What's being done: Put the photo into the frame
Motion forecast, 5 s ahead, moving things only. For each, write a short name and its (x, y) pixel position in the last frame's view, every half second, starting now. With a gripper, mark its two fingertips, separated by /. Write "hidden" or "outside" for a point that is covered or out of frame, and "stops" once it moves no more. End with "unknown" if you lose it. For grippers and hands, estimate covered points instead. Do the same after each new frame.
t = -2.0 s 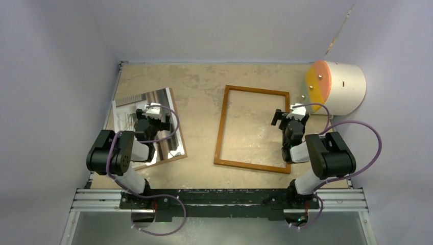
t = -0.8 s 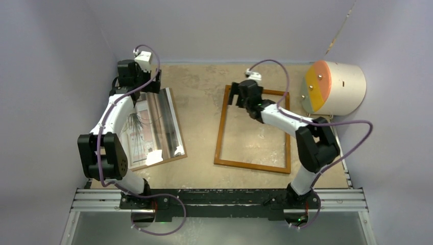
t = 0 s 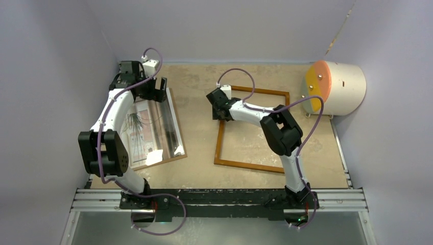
wooden picture frame: (254, 129) (244, 125) (217, 113) (202, 106) (192, 105) (198, 104) (214, 102) (227, 105) (229, 108) (227, 109) (222, 116)
robot's left gripper: (148, 93)/(166, 97) (150, 97)/(167, 102) (149, 94)/(167, 99) (151, 88)/(169, 93) (152, 84)/(170, 88) (160, 80)/(178, 85) (165, 78)/(183, 84) (161, 91)/(179, 98) (157, 99)/(174, 107) stops
robot's right gripper: (219, 116)/(229, 116) (211, 117)/(214, 117) (187, 96)/(190, 96) (177, 82)/(178, 84) (177, 73)/(178, 76) (188, 73)/(188, 76) (216, 67)/(220, 77) (231, 74)/(236, 83) (241, 89)/(245, 91) (249, 94)/(252, 95) (250, 109)/(253, 109)

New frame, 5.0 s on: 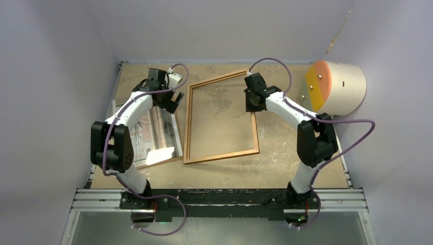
wooden picture frame: (222, 117) (223, 124) (223, 124) (224, 124) (230, 124) stops
robot's left gripper: (157, 100)/(174, 109) (157, 106)/(173, 116) (162, 105)/(178, 116) (170, 101)/(185, 113) (180, 98)/(194, 110) (128, 80)/(148, 90) (74, 121)/(95, 128) (85, 142)/(103, 149) (92, 141)/(110, 146) (104, 129)/(122, 135) (105, 123)/(123, 129)
robot's right gripper: (250, 110)/(253, 109) (254, 112)/(258, 112) (254, 116)/(258, 116) (245, 112)/(252, 113) (242, 122)/(250, 124) (195, 105)/(205, 104) (175, 123)/(187, 122) (176, 125)/(189, 123) (176, 125)/(188, 125) (179, 126)/(189, 128) (176, 132)/(186, 134)

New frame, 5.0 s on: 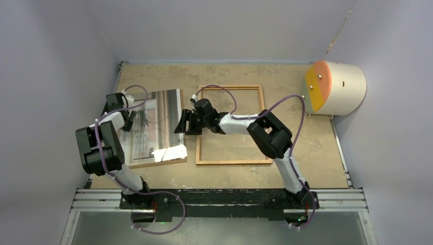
robot's left gripper: (105, 123)/(123, 128) (99, 115)/(117, 121) (95, 128)/(112, 132) (104, 127)/(122, 130) (106, 126)/(124, 129) stops
robot's right gripper: (176, 133)/(186, 134) (184, 126)/(195, 128) (180, 120)/(192, 122) (177, 117)/(188, 119) (177, 118)/(187, 119) (177, 121)/(188, 122) (177, 125)/(189, 125) (182, 133)/(195, 134) (179, 144)/(191, 144) (176, 143)/(187, 145) (172, 135)/(182, 138)

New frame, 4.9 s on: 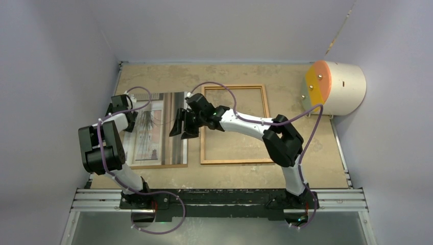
photo on backing board: (156, 129) (156, 129) (157, 129) (158, 129) (158, 129) (158, 129) (158, 129) (145, 130) (141, 131) stops
clear plastic sheet: (158, 127) (158, 127) (159, 127) (160, 127) (226, 123) (235, 123) (236, 124) (236, 124) (236, 123) (233, 124) (229, 125)
robot's left gripper: (108, 124)/(125, 129) (109, 124)/(125, 129) (109, 124)/(125, 129) (108, 123)/(125, 128) (130, 101)/(147, 109) (178, 104)/(190, 116) (181, 112)/(192, 124) (165, 108)/(176, 121) (186, 106)/(198, 118) (188, 112)/(199, 123) (175, 110)/(188, 119)
robot's right gripper: (171, 135)/(181, 137) (178, 136)/(185, 141) (173, 131)/(178, 136) (179, 133)/(179, 133) (227, 109)/(227, 109) (259, 120)/(259, 120) (260, 126)/(260, 126) (258, 128)/(258, 128) (260, 120)/(260, 120) (255, 127)/(255, 127) (245, 126)/(254, 133)

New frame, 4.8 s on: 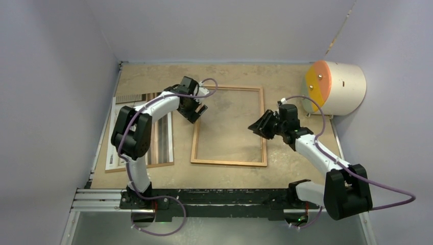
clear plastic sheet: (229, 125) (229, 125) (229, 125) (229, 125) (229, 125) (229, 124) (229, 120) (225, 117) (222, 117) (223, 122) (225, 124)
robot's left gripper: (183, 111)/(195, 121) (175, 109)/(187, 118) (174, 110)/(187, 119) (173, 111)/(185, 121) (173, 111)/(185, 120) (173, 109)/(185, 119) (172, 109)/(184, 119) (147, 89)/(163, 94) (161, 112)/(174, 120) stops
robot's right gripper: (249, 127)/(253, 131) (242, 119)/(253, 125) (241, 112)/(252, 116) (240, 106)/(250, 109) (242, 104)/(252, 106) (246, 97)/(252, 100) (249, 98)/(249, 98) (236, 94)/(236, 94) (240, 126)/(240, 126) (237, 126)/(251, 132) (242, 117)/(255, 123)

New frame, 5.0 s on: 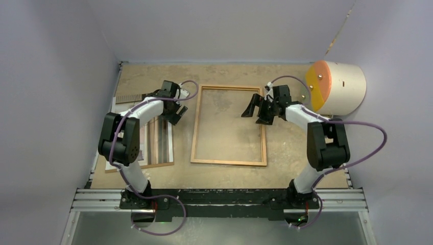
clear plastic sheet: (225, 124) (227, 124) (227, 125) (227, 125) (227, 125) (224, 128) (214, 127) (213, 124) (220, 124) (226, 124) (228, 124)
robot's left gripper: (161, 113)/(174, 122) (164, 114)/(176, 124) (163, 110)/(176, 120) (163, 107)/(175, 117) (163, 107)/(175, 117) (163, 107)/(175, 117) (163, 107)/(175, 117) (164, 107)/(177, 117) (166, 104)/(179, 115) (168, 106)/(180, 117) (170, 105)/(182, 116)
robot's right gripper: (242, 116)/(255, 122) (235, 123)/(247, 128) (231, 126)/(243, 132) (238, 127)/(251, 133) (233, 142)/(245, 149) (229, 139)/(236, 146) (228, 134)/(229, 136) (230, 127)/(230, 127) (243, 127)/(243, 127) (247, 126)/(247, 126) (249, 125)/(249, 125)

